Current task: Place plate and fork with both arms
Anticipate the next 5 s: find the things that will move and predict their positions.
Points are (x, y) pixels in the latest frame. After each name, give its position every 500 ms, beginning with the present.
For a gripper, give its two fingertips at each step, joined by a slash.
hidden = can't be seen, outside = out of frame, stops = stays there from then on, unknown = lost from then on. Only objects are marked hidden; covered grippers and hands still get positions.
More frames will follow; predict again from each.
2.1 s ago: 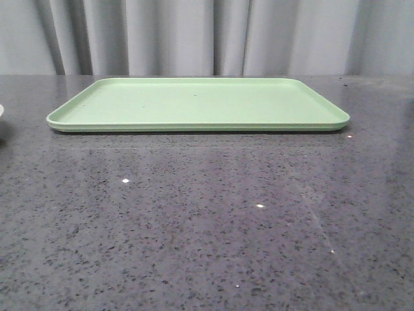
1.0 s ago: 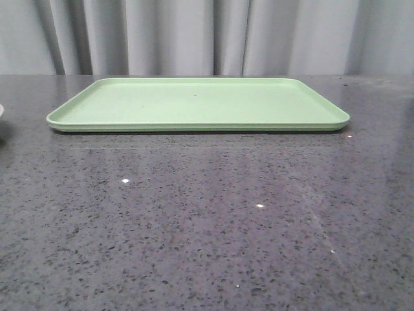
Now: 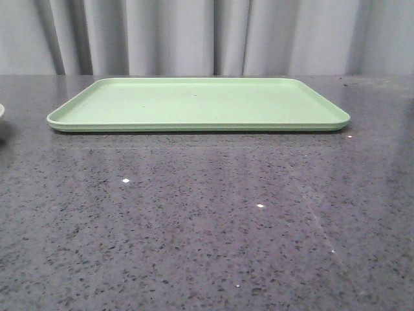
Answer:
pale pink plate: (1, 113) (2, 113) (3, 114) (3, 101) (14, 68) (43, 34) (84, 32) (134, 51) (183, 70) (198, 80) (203, 88)
yellow fork: hidden hidden hidden hidden hidden (70, 14) (100, 26) (150, 46) (201, 67) (215, 77) (220, 86)
light blue spoon: hidden hidden hidden hidden hidden (41, 15) (73, 27) (126, 47) (178, 67) (193, 77) (198, 85)
left gripper: outside outside outside outside outside outside outside outside (133, 78)/(139, 75) (136, 85)/(145, 79) (139, 92)/(152, 85)

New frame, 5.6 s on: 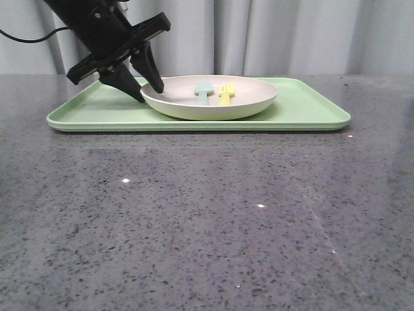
left gripper: (144, 102)/(161, 91) (83, 59)/(110, 50) (34, 25)/(69, 16) outside outside outside outside outside outside outside outside

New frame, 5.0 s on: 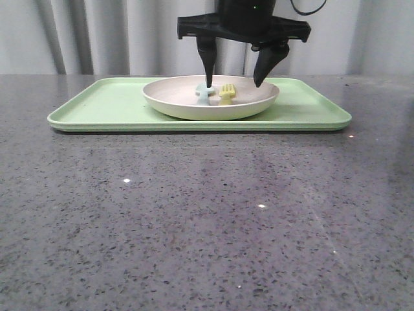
yellow fork: (226, 96) (226, 96) (226, 96) (226, 96) (226, 96) (230, 95) (236, 93) (241, 92) (271, 62) (297, 62) (302, 77)
right gripper: (209, 87)/(257, 87) (212, 89)/(260, 87) (212, 90)/(260, 89) (212, 97)/(259, 94) (211, 104)/(258, 100) (217, 102)/(254, 98) (224, 99)/(249, 95) (231, 95)/(245, 91) (262, 66)/(276, 61) (287, 65)/(302, 60) (293, 81)/(307, 76)

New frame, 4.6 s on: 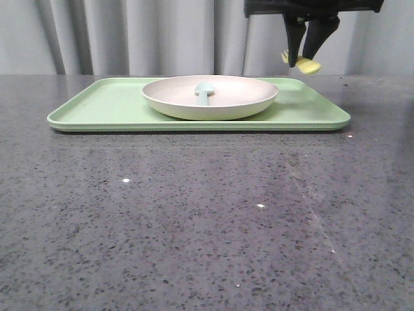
yellow fork: (301, 63) (302, 81) (303, 99) (303, 98) (303, 98) (302, 102) (301, 105) stops
right gripper: (292, 67)/(307, 62) (293, 85)/(307, 80) (294, 102)/(308, 98) (292, 102)/(307, 97) (292, 102)/(307, 97) (291, 105)/(310, 101) (290, 109)/(313, 106) (290, 102)/(318, 100) (298, 64)/(330, 61) outside outside

